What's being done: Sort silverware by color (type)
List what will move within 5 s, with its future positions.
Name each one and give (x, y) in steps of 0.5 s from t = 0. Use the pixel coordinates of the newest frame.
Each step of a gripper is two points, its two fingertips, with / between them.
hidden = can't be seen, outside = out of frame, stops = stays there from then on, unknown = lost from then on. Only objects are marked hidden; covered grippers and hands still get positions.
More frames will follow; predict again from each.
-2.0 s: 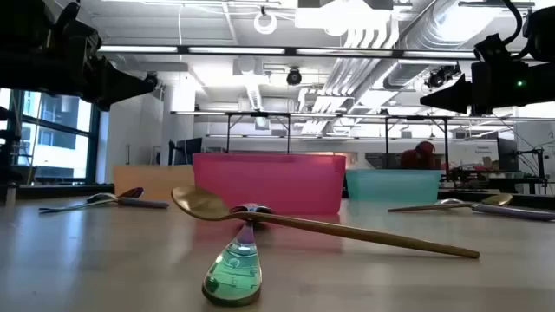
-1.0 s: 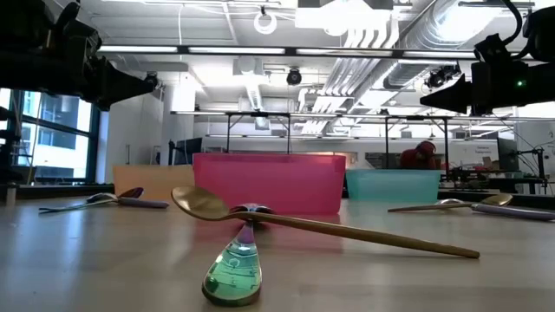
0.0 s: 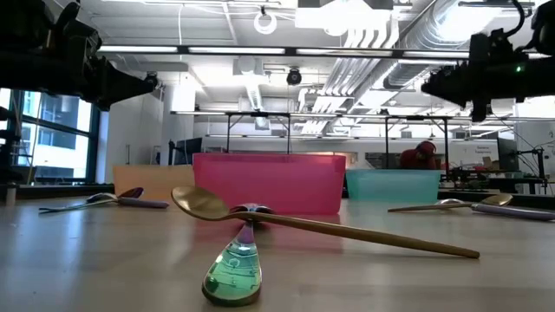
gold spoon: (456, 205) (456, 205) (456, 205) (456, 205) (456, 205) (457, 205) (446, 190) (415, 154) (396, 132) hidden hidden
silver spoon with grey handle: (495, 210) (495, 210) (495, 210) (495, 210) (495, 210) (496, 210) (494, 211) (484, 211) (479, 211) stops
robot's right gripper: (422, 86)/(422, 86) (402, 103)/(402, 103) (397, 138)/(398, 139) (441, 180)/(438, 180) (458, 210)/(449, 208) (454, 218)/(452, 217) (443, 208)/(443, 208) (402, 152)/(402, 152) (387, 140)/(387, 140) (387, 158)/(387, 158) (389, 185)/(389, 185)

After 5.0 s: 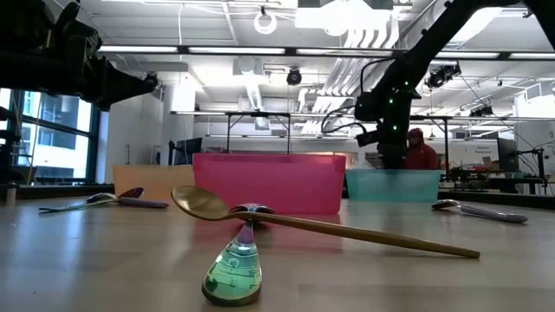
silver spoon with grey handle: (128, 201) (128, 201) (128, 201) (128, 201) (128, 201) (128, 201) (128, 201) (128, 201) (128, 201) (127, 201) (137, 184)
robot's left gripper: (152, 88)/(152, 88) (152, 88)/(152, 88) (152, 88)/(152, 88) (152, 84)/(152, 84) (151, 65)/(151, 65) (157, 101)/(156, 100) (169, 137)/(165, 134) (162, 158)/(156, 156) (139, 198)/(130, 198) (133, 208)/(126, 209) (143, 190)/(140, 190)
robot's right gripper: (390, 186)/(390, 186) (390, 191)/(390, 190) (367, 164)/(367, 163) (344, 137)/(344, 137) (335, 114)/(335, 114) (327, 106)/(327, 106) (325, 102)/(325, 102) stops

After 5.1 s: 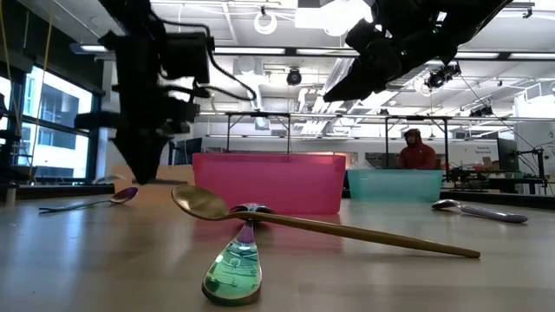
silver spoon with grey handle: (140, 181) (197, 109) (258, 127) hidden hidden hidden hidden hidden hidden hidden hidden
gold spoon: (308, 224) (308, 224) (308, 224) (308, 224) (309, 224) (311, 224) (317, 225) stops
robot's left gripper: (147, 181)/(144, 181) (206, 107)/(204, 107) (264, 128)/(263, 128) (273, 158)/(272, 158) (282, 149)/(282, 149) (275, 121)/(275, 121) (231, 101)/(231, 101) (220, 117)/(220, 117) (206, 112)/(206, 112) (105, 105)/(101, 103) (32, 113)/outside
robot's right gripper: (324, 99)/(324, 100) (323, 97)/(323, 97) (323, 97)/(323, 97) (322, 96)/(322, 96) (322, 95)/(322, 95) (323, 98)/(323, 98) (324, 97)/(324, 97) (324, 88)/(324, 88) (323, 85)/(323, 85) stops

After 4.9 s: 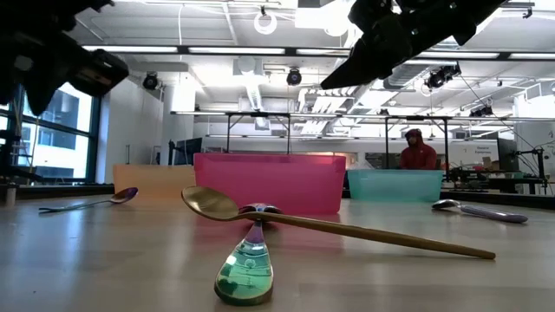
iridescent spoon: hidden hidden hidden hidden hidden hidden (48, 113) (142, 127) hidden hidden hidden
robot's left gripper: (39, 110)/(10, 102) outside outside outside outside outside (62, 120)/(60, 120) (161, 126)/(161, 126) (169, 158)/(169, 158) (163, 178)/(163, 178) (162, 177)/(163, 179)
robot's right gripper: (323, 86)/(322, 86) (311, 81)/(311, 81) stops

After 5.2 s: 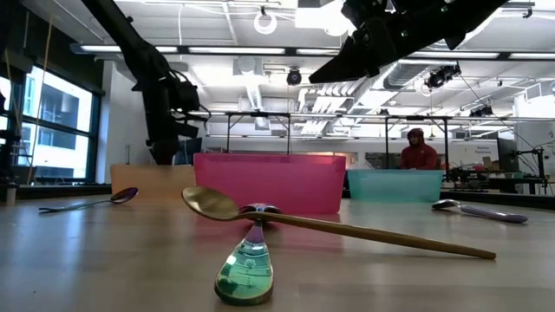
silver spoon with grey handle: (479, 211) (479, 211) (479, 211) (479, 211) (479, 211) (479, 211) (479, 211) (478, 211) (462, 201) (389, 161) (316, 127)
robot's left gripper: (166, 175)/(167, 176) (188, 141)/(188, 141) (205, 108)/(205, 108) (201, 100)/(201, 100) (205, 115)/(205, 115) (205, 117)/(205, 117) (205, 117)/(205, 117) (205, 117)/(205, 117) (209, 111)/(209, 111) (211, 119)/(211, 119) (209, 123)/(209, 123)
robot's right gripper: (310, 80)/(310, 80) (306, 71)/(306, 71) (304, 61)/(304, 61) (324, 77)/(324, 77) (337, 95)/(340, 96) (391, 139)/(397, 141) (444, 189)/(456, 189) (444, 217)/(455, 215) (430, 207)/(430, 206) (364, 156)/(364, 156) (287, 92)/(287, 92)

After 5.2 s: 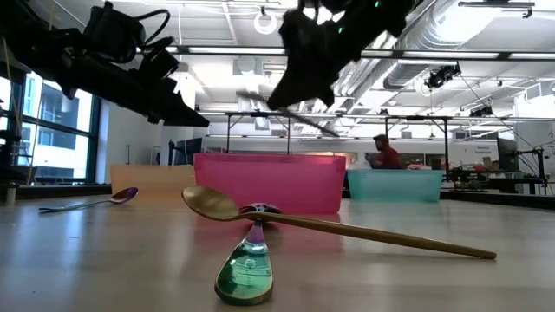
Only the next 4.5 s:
robot's left gripper: (208, 124)/(208, 124) (208, 124)/(208, 124) (209, 121)/(209, 121) (210, 122)/(210, 122) (209, 123)/(209, 123) (211, 122)/(211, 122) (216, 113)/(216, 112) (222, 104)/(222, 104) (210, 131)/(210, 131) (206, 137)/(206, 137)
robot's right gripper: (270, 110)/(270, 110) (263, 159)/(263, 159) (257, 152)/(257, 152) (269, 132)/(269, 132) (268, 120)/(268, 120) (283, 118)/(283, 118) (277, 110)/(277, 110) (275, 108)/(275, 108) (280, 115)/(280, 115) (298, 151)/(298, 151)

